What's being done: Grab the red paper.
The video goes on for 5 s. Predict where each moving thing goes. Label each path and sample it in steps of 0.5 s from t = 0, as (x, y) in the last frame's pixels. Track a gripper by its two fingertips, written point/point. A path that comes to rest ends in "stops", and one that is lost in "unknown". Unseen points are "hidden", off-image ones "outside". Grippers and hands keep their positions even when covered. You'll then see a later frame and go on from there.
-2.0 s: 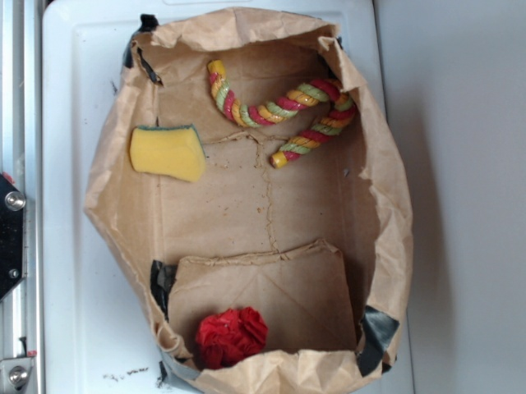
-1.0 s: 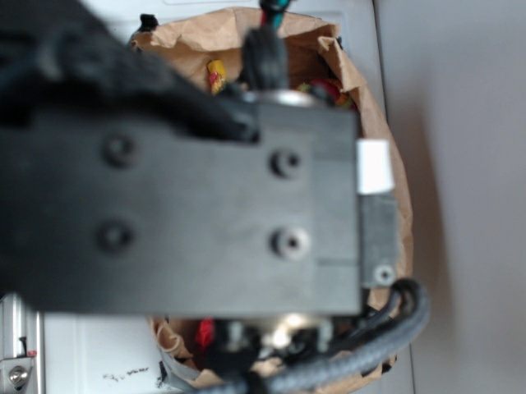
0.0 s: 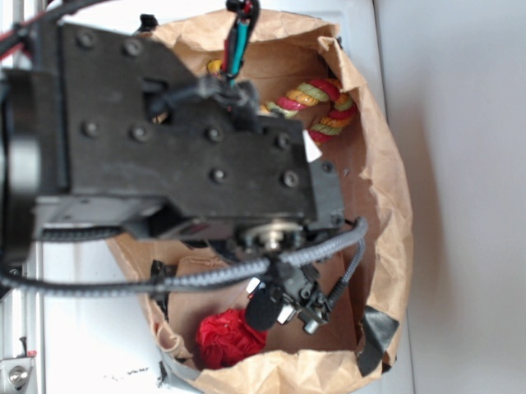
crumpled red paper: (231, 337) (231, 337) (231, 337) (231, 337) (229, 339) (225, 349) (223, 349) (224, 346) (224, 344) hidden (200, 332)
robot's right gripper: (238, 204)/(307, 257) (239, 204)/(308, 256) (247, 225)/(310, 279) (252, 264)/(310, 320) (234, 289)/(293, 347) (222, 310)/(279, 371) (233, 326)/(285, 388) (223, 327)/(272, 385) (217, 340)/(260, 386) (226, 332)/(266, 376) (242, 253)/(275, 285)

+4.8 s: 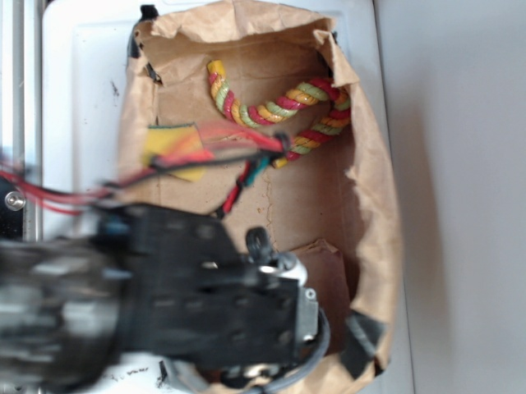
robot's right gripper: (235, 284)/(273, 324) (265, 225)/(286, 243) (259, 184)/(285, 203) (250, 202)/(308, 245) (236, 238)/(298, 295) (221, 272)/(277, 334) (214, 300)/(264, 367) (206, 320)/(250, 389) (207, 327)/outside (206, 335)/(236, 392) (204, 352)/outside

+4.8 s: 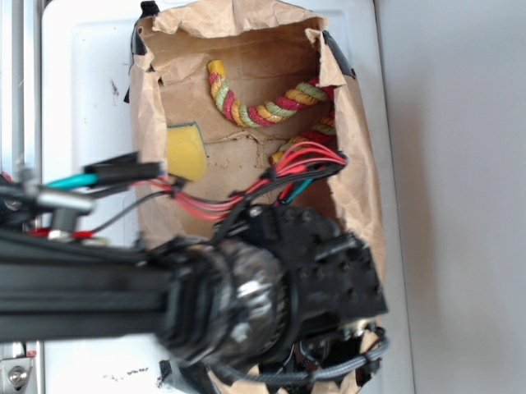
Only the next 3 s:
crumpled red paper: hidden hidden (199, 363) (202, 312) (245, 259) (235, 208) hidden
robot's right gripper: (207, 343)/(234, 391) (205, 356)/outside (206, 337)/(230, 369) (237, 272)/(258, 292) (282, 212)/(302, 230) (294, 167)/(305, 192) (269, 131)/(279, 159)

